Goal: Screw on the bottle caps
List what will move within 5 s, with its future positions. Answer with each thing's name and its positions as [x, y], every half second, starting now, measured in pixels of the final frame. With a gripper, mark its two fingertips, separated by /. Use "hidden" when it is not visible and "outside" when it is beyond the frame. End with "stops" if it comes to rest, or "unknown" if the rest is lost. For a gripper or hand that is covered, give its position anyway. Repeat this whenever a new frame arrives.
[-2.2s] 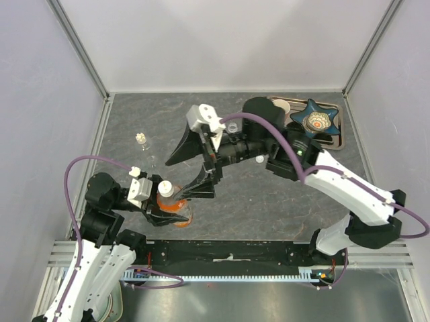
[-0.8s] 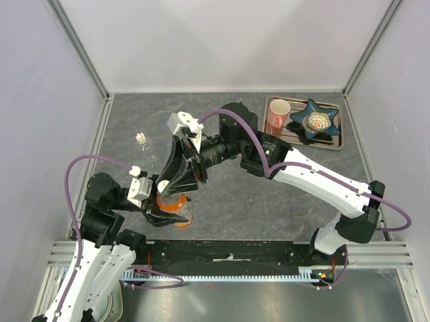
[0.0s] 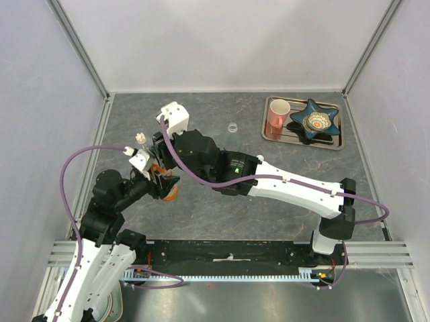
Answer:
orange drink bottle: [165, 180] [168, 194] [172, 207] [173, 211] [174, 208] [173, 188] [172, 182] [172, 183] [173, 213] [173, 215] [173, 206]
white cap of orange drink: hidden hidden [163, 193] [163, 193] [163, 189] [164, 162] [165, 156] [165, 161] [163, 195] [162, 197] [161, 186]
robot's left gripper: [168, 168]/[179, 176] [180, 173]/[187, 186] [190, 204]/[187, 222] [190, 207]/[186, 225] [190, 206]/[186, 224] [185, 179]/[190, 193] [168, 170]/[179, 178] [182, 175]/[188, 189] [190, 210]/[185, 228] [190, 211]/[184, 229] [190, 206]/[186, 224]
robot's right gripper: [153, 146]/[161, 141] [162, 155]/[178, 132] [169, 199]/[164, 174] [165, 204]/[157, 185] [160, 200]/[156, 191] [162, 165]/[165, 156] [157, 148]/[166, 142] [171, 159]/[185, 134] [166, 207]/[161, 183] [162, 208]/[155, 190] [159, 198]/[156, 189]

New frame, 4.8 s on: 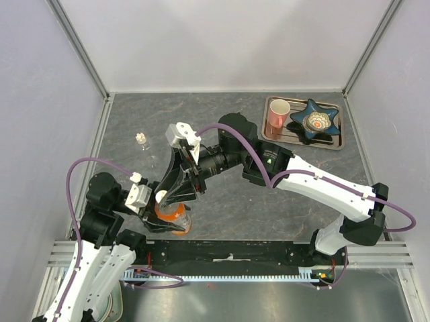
orange drink bottle: [173, 215] [173, 187] [169, 181] [174, 186] [182, 177] [169, 173] [158, 179] stops
white cap of orange drink: [161, 197] [161, 164] [162, 152] hidden hidden hidden hidden hidden hidden hidden [150, 162]
robot's left gripper: [190, 210]/[185, 228] [184, 180]/[189, 194] [173, 176]/[182, 186] [180, 181]/[187, 192] [154, 161]/[175, 177] [114, 155]/[143, 167] [119, 157]/[146, 167] [119, 156]/[146, 166] [119, 156]/[147, 167] [126, 151]/[153, 162] [189, 143]/[203, 159]
robot's right gripper: [159, 203]/[156, 194] [159, 167]/[162, 159] [164, 152]/[170, 147] [157, 160]/[163, 154] [171, 152]/[177, 146] [151, 159]/[156, 153] [138, 164]/[143, 157] [141, 165]/[151, 156] [134, 168]/[151, 151] [145, 143]/[165, 125] [270, 95]/[298, 92]

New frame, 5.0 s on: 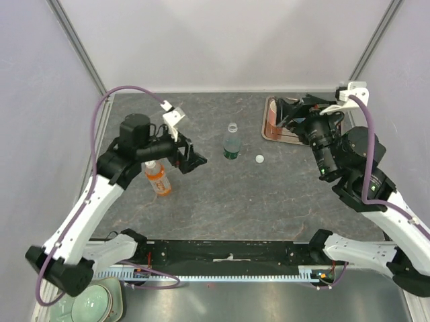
white cap with green logo: [259, 159] [259, 159] hidden [259, 159] [259, 159] [263, 166] [269, 179] [236, 141] [224, 135] [225, 135] [227, 131]
robot's left gripper: [192, 143]/[205, 160] [258, 148]/[264, 172] [265, 156]/[268, 162] [259, 150]/[262, 154] [258, 154]/[261, 158] [262, 160]/[263, 161] [265, 183]/[265, 183] [242, 119]/[242, 119] [227, 136]/[227, 136] [227, 133]/[227, 133] [228, 130]/[228, 130]
robot's right gripper: [275, 96]/[303, 95] [317, 117]/[337, 125] [347, 126]/[366, 138] [335, 127]/[354, 137] [330, 127]/[349, 136] [326, 127]/[345, 136] [325, 127]/[345, 135] [280, 120]/[306, 106] [250, 147]/[259, 115] [218, 150]/[228, 123] [221, 134]/[230, 120]

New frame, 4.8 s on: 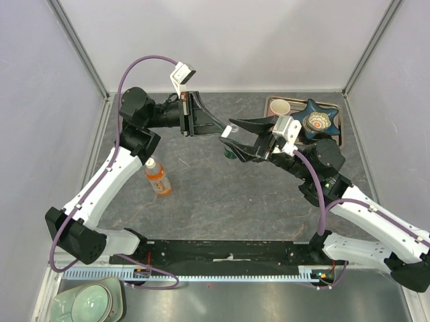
clear bottle with green label: [232, 142] [232, 142] [232, 142] [232, 142] [232, 142] [236, 145] [247, 176] [246, 198] [236, 205] [233, 207] [233, 208]
white cap with green logo: [226, 131] [228, 129] [246, 129] [270, 130] [286, 131] [290, 130] [291, 127] [288, 125] [285, 126] [282, 128] [279, 129]
robot's left gripper: [228, 131]/[228, 131] [229, 128]/[229, 128] [222, 118]/[222, 120] [223, 117]/[236, 130] [224, 123]/[237, 138] [242, 134]/[248, 142] [270, 166]/[270, 178] [250, 201]/[247, 215] [252, 198]/[250, 219] [228, 193]/[226, 216] [223, 194]/[225, 216]
robot's right gripper: [220, 136]/[230, 119] [224, 130]/[227, 124] [231, 131]/[236, 124] [265, 131]/[271, 123] [277, 131]/[283, 124] [282, 130]/[288, 123] [286, 126]/[292, 119] [278, 126]/[284, 119] [277, 126]/[283, 119] [275, 128]/[281, 122] [271, 129]/[277, 123]

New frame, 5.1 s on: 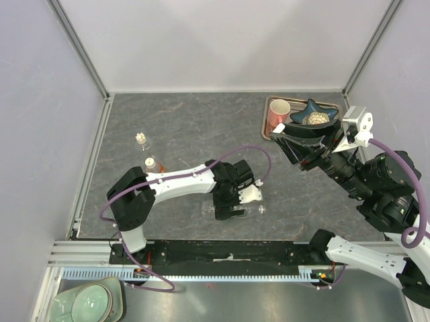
clear bottle with green label: [233, 209] [234, 212] [232, 206] [214, 169] [193, 171] [192, 187] [195, 189] [194, 187] [196, 185] [194, 184] [191, 188]
white cap with green logo: [278, 129] [278, 129] [278, 129] [262, 147] [252, 172] [228, 174] [230, 183] [228, 180] [232, 171] [229, 177] [225, 180]
robot's left gripper: [220, 198]/[223, 219] [217, 203]/[219, 224] [217, 203]/[219, 218] [196, 164]/[202, 180] [176, 171]/[182, 188] [179, 184]/[182, 202] [182, 185]/[185, 203] [182, 185]/[185, 203] [183, 183]/[186, 200] [182, 183]/[185, 200] [180, 187]/[183, 203]
robot's right gripper: [271, 130]/[277, 123] [271, 130]/[276, 124] [270, 130]/[276, 124] [258, 146]/[263, 140] [248, 176]/[250, 168] [227, 178]/[227, 170] [230, 188]/[229, 181] [229, 186]/[228, 178] [232, 174]/[233, 167] [228, 182]/[228, 174] [224, 189]/[224, 181]

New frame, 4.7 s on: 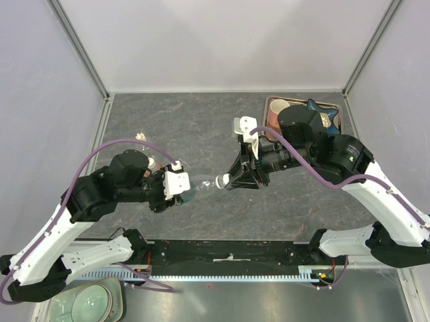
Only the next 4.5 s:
white cap with green logo: [226, 179] [224, 182] [223, 180] [221, 173] [215, 175] [205, 182] [200, 184] [200, 181] [200, 179] [199, 176]
robot's left gripper: [181, 186]/[183, 203] [179, 188]/[181, 205] [180, 185]/[183, 201] [182, 186]/[186, 202] [185, 191]/[187, 207] [188, 192]/[191, 208] [193, 180]/[197, 195] [194, 183]/[199, 197] [203, 189]/[204, 206] [204, 194]/[206, 210]
robot's right gripper: [226, 185]/[226, 177] [222, 193]/[221, 185] [222, 183]/[223, 175] [221, 178]/[222, 169] [214, 182]/[214, 172] [204, 183]/[204, 171] [198, 198]/[197, 187] [215, 184]/[214, 171] [195, 184]/[195, 172] [196, 183]/[196, 170]

